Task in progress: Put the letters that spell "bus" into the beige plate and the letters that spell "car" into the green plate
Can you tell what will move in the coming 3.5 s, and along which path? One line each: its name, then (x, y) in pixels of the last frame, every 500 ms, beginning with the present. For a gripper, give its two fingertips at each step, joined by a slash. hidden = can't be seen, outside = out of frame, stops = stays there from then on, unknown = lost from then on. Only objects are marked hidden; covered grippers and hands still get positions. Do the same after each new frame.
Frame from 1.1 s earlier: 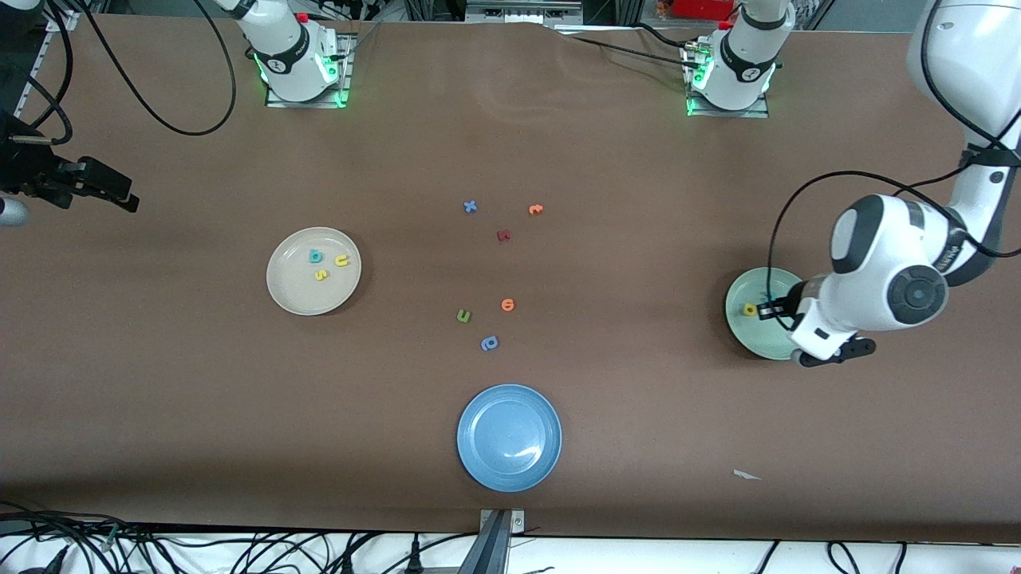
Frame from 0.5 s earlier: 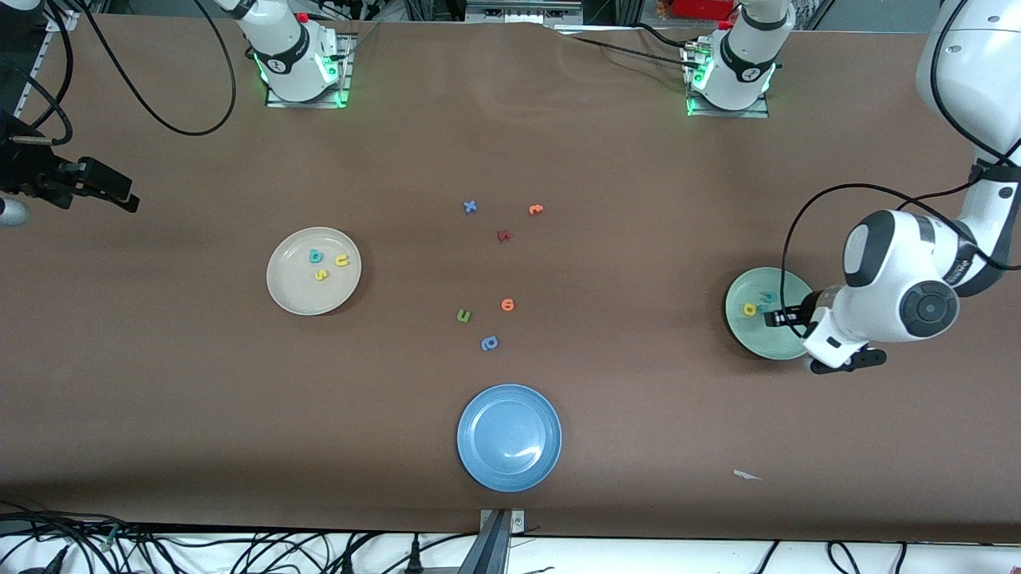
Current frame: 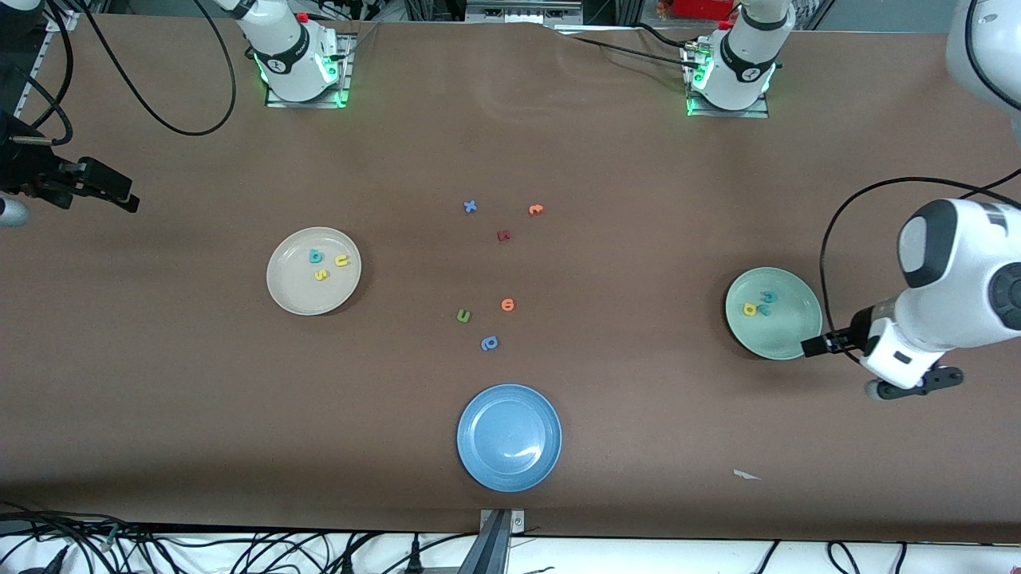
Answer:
robot's left gripper: (807, 349)/(854, 339) (841, 340)/(891, 327) (882, 293)/(936, 286) (880, 281)/(943, 280) (847, 281)/(906, 282) (843, 267)/(904, 271) (846, 269)/(908, 274) (850, 270)/(912, 275)

